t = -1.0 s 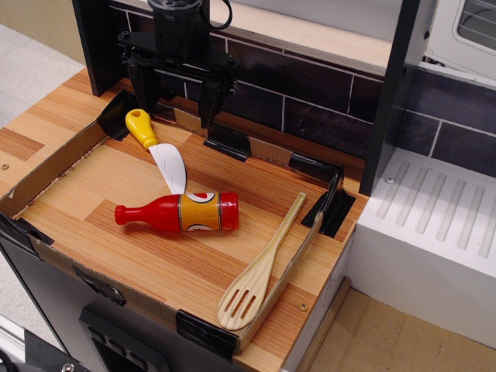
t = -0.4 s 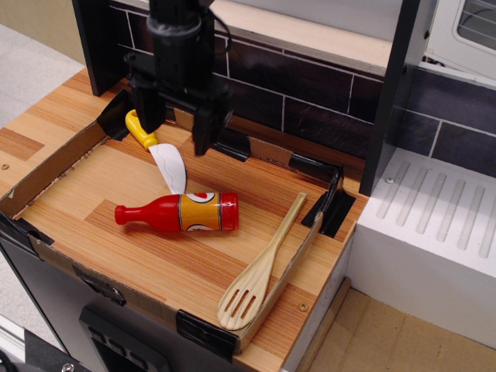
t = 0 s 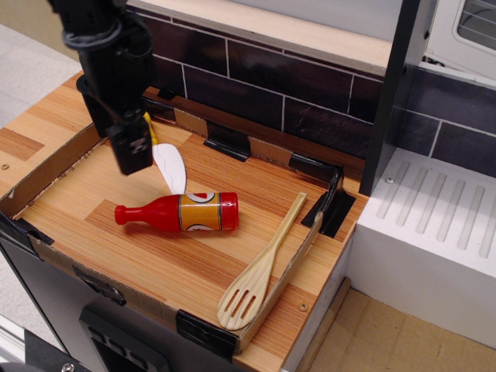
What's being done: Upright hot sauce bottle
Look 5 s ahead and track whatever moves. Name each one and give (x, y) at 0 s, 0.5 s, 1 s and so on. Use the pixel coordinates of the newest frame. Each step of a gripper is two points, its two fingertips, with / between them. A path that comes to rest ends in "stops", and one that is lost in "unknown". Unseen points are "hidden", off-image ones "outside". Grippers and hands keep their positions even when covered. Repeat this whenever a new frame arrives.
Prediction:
red hot sauce bottle: (181, 212) (181, 212) (181, 212) (190, 218) (171, 207) (152, 184) (151, 169) (152, 175) (143, 189) (145, 196) (148, 203)
black robot gripper: (106, 136)/(135, 171) (136, 180)/(135, 223) (150, 202)/(145, 247) (148, 220)/(146, 244) (122, 212)/(120, 231) (95, 177)/(92, 196) (87, 145)/(81, 164) (95, 137)/(91, 158) (93, 138)/(92, 161) (96, 132)/(98, 166) (100, 126)/(103, 171)

